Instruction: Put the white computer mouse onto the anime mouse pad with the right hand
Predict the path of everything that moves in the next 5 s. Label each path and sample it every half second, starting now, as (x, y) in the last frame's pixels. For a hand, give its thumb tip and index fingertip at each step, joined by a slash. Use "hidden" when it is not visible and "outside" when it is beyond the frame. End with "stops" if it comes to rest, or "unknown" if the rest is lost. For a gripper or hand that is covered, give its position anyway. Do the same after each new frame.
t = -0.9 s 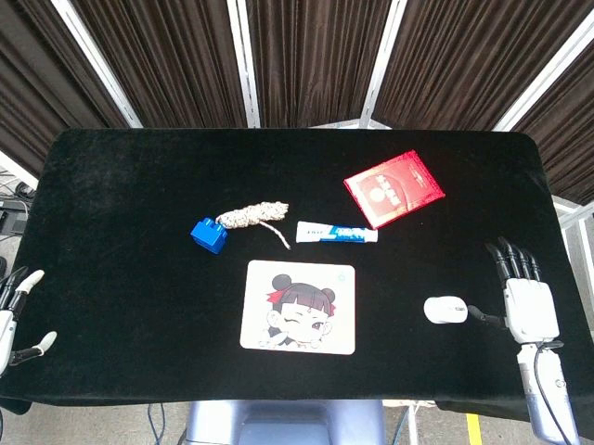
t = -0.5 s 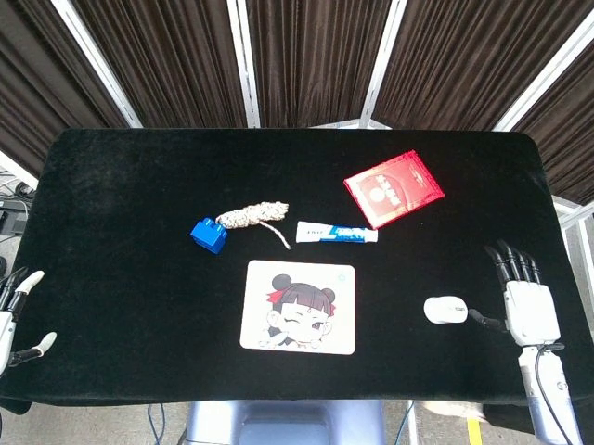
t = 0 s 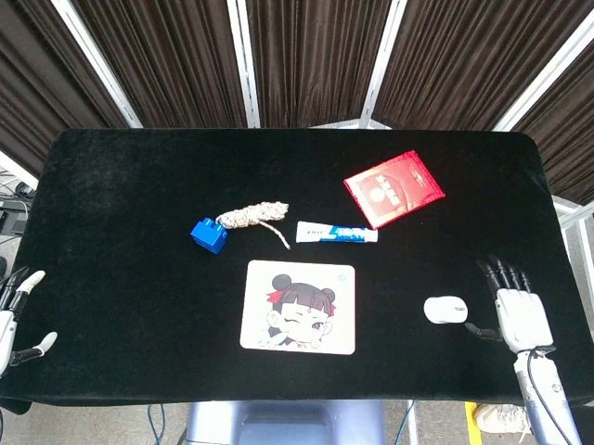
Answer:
right robot hand: (466, 324)/(479, 261) (461, 335)/(470, 276) (470, 327)/(480, 270) (476, 321)/(481, 264) (466, 326)/(466, 268) (459, 324)/(454, 270) (453, 324)/(447, 273) (444, 328)/(436, 282) (441, 329)/(433, 289) (443, 327)/(434, 289) (444, 327)/(439, 299)

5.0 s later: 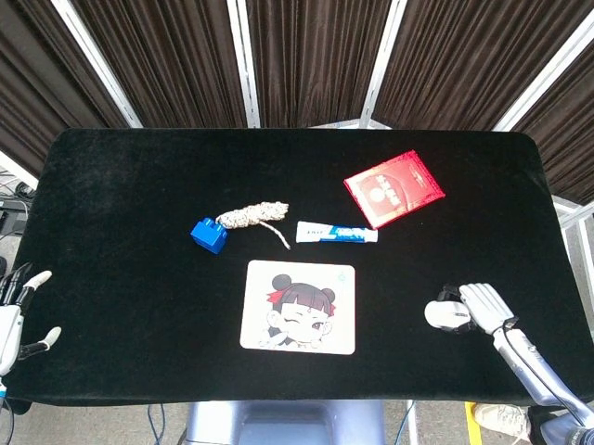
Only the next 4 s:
white computer mouse: (447, 314) (421, 298) (385, 289) (344, 297) (317, 314) (301, 326) stops
right robot hand: (444, 327)/(439, 299) (420, 312)/(409, 284) (388, 302)/(370, 277) (354, 306)/(329, 286) (334, 320)/(302, 305) (321, 333)/(284, 318) (319, 335)/(279, 313) (317, 337)/(275, 309) (316, 338)/(273, 307)

